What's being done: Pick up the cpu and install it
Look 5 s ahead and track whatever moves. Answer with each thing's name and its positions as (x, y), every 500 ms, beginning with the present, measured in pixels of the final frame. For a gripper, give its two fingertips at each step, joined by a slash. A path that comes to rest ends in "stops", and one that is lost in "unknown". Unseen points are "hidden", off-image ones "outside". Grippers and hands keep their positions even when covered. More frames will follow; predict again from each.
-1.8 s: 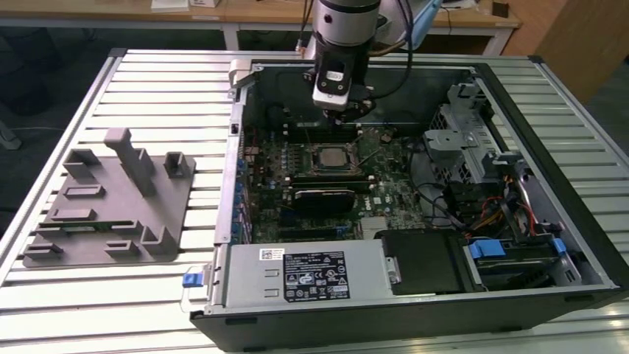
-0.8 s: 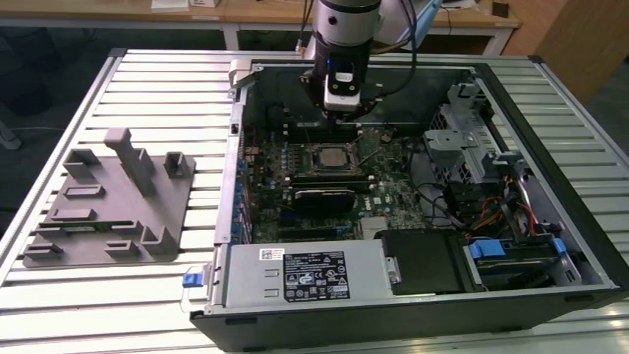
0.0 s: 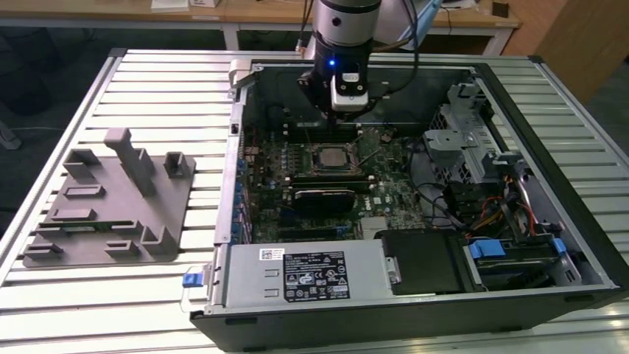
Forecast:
gripper: (332, 130)/(331, 130) (331, 130)/(331, 130) (331, 130)/(331, 130) (331, 130)/(330, 130) (331, 130)/(330, 130) (331, 130)/(330, 130) (331, 130)/(331, 130) (335, 130)/(334, 130) (342, 130)/(341, 130) (348, 130)/(348, 130) (356, 130)/(356, 130)

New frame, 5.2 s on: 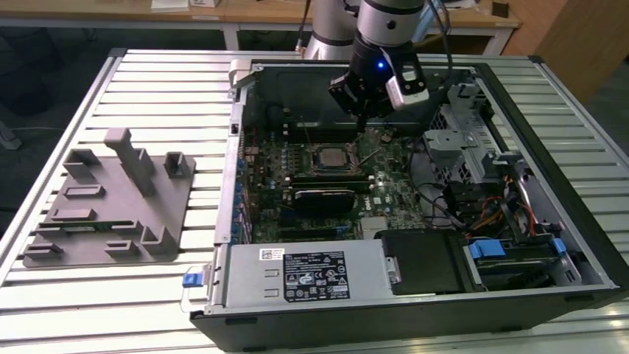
metal CPU socket load plate: (366, 147) (366, 147) (366, 147) (366, 147) (366, 147) (366, 147) (366, 147) (364, 146) (359, 144) (352, 144) (345, 146)
gripper: (359, 130)/(358, 130) (366, 130)/(365, 130) (374, 130)/(373, 129) (382, 129)/(381, 129) (386, 132)/(386, 131) (387, 135)/(386, 135) (386, 137)/(385, 137) (381, 137)/(380, 137) (369, 137)/(369, 137) (361, 137)/(361, 137) (359, 137)/(358, 137)

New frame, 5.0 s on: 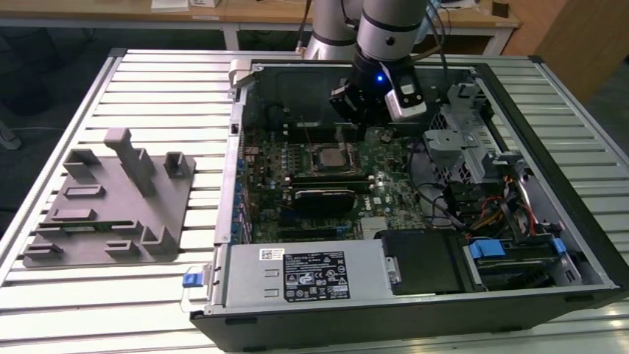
metal CPU socket load plate: (345, 146) (338, 152) (333, 156) stops
gripper: (359, 137)/(358, 137) (358, 137)/(358, 137) (357, 138)/(357, 138) (356, 141)/(355, 141) (355, 144)/(354, 144) (354, 145)/(354, 144) (351, 145)/(351, 145) (347, 145)/(347, 145) (344, 145)/(344, 145) stops

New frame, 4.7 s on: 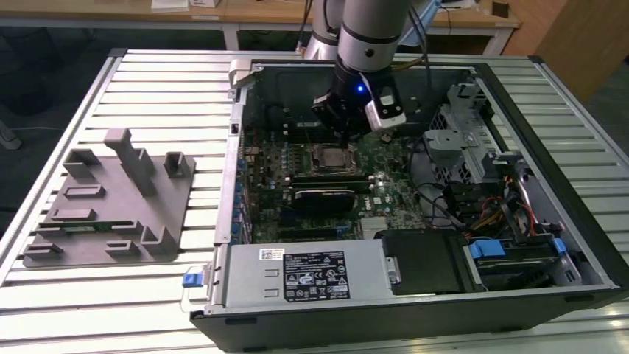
gripper: (342, 145)/(342, 145) (342, 145)/(341, 145) (341, 145)/(340, 145) (337, 145)/(336, 145) (333, 146)/(333, 146) (332, 148)/(331, 148) (327, 150)/(327, 150) (325, 152)/(324, 152) stops

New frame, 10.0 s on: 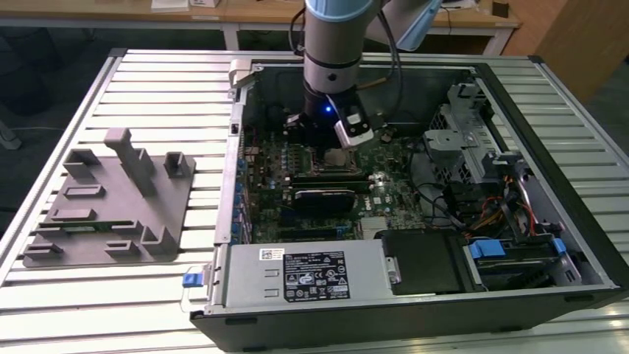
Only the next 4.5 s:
gripper: (321, 158)/(321, 158) (323, 158)/(322, 158) (323, 158)/(323, 158) (323, 156)/(323, 156) (323, 153)/(323, 153) (324, 149)/(323, 149) (325, 148)/(324, 148) (332, 148)/(332, 148) (336, 148)/(336, 148) (337, 145)/(336, 145)

